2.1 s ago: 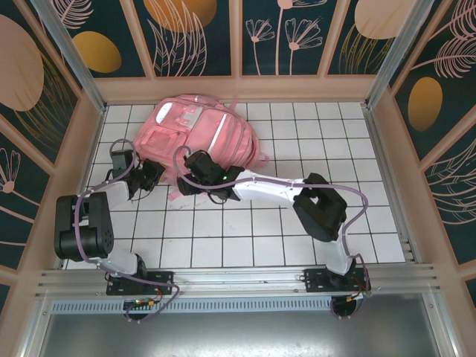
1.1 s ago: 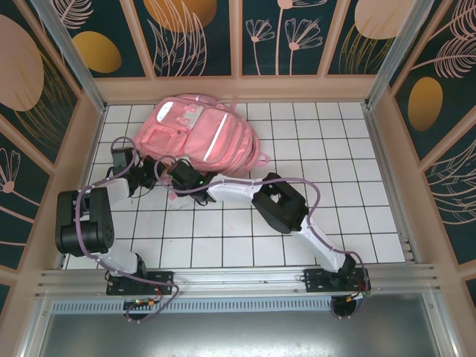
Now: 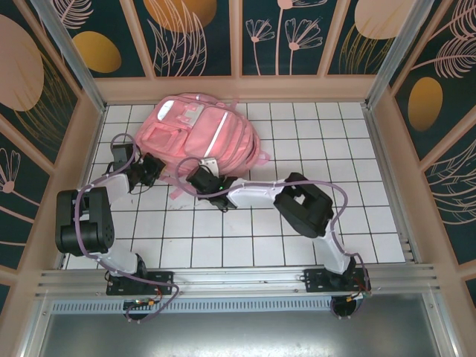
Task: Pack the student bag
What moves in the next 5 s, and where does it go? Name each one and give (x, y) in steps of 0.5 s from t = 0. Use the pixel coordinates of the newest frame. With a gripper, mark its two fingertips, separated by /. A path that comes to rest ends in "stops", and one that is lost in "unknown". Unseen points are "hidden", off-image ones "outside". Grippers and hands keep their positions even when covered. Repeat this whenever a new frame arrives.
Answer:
pink backpack: (198, 138) (194, 138) (190, 138) (188, 138) (188, 138) (182, 140) (180, 141) stops
robot's left gripper: (163, 166)/(164, 166) (153, 165)/(153, 164) (141, 157)/(147, 146) (184, 182)/(191, 171) (203, 177)/(205, 175) (191, 175)/(192, 175) (178, 175)/(179, 174) (161, 174)/(161, 174) (136, 173)/(141, 168) (150, 184)/(156, 173) (166, 189)/(172, 179)
robot's right gripper: (209, 182)/(209, 182) (234, 179)/(235, 179) (219, 182)/(219, 182) (216, 184)/(216, 184) (215, 184)/(215, 184) (226, 175)/(226, 175) (233, 167)/(233, 167) (218, 179)/(218, 179) (189, 187)/(189, 187) (192, 188)/(192, 188) (190, 191)/(193, 190)

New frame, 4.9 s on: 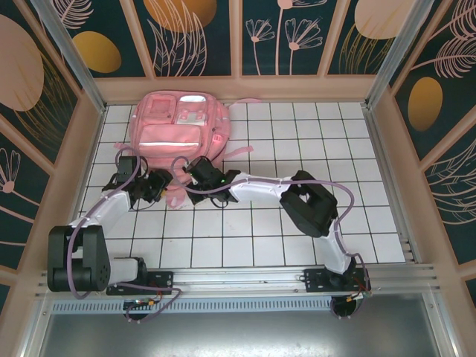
pink backpack: (179, 142) (179, 142) (179, 142) (179, 142) (179, 142) (176, 143) (163, 141) (168, 142) (173, 143) stops
robot's left gripper: (166, 189)/(172, 179) (166, 188)/(172, 179) (166, 188)/(172, 179) (170, 185)/(171, 182) (168, 182)/(168, 182) (158, 181)/(158, 181) (157, 173)/(157, 173) (174, 177)/(174, 177) (194, 175)/(209, 160) (163, 133)/(188, 122) (113, 159)/(138, 146)
robot's right gripper: (191, 190)/(193, 190) (191, 194)/(196, 191) (190, 189)/(190, 189) (190, 191)/(190, 191) (200, 185)/(200, 185) (231, 153)/(231, 153) (220, 142)/(220, 142) (253, 135)/(264, 135) (263, 133)/(286, 135) (291, 135)/(317, 142) (310, 149)/(337, 154)

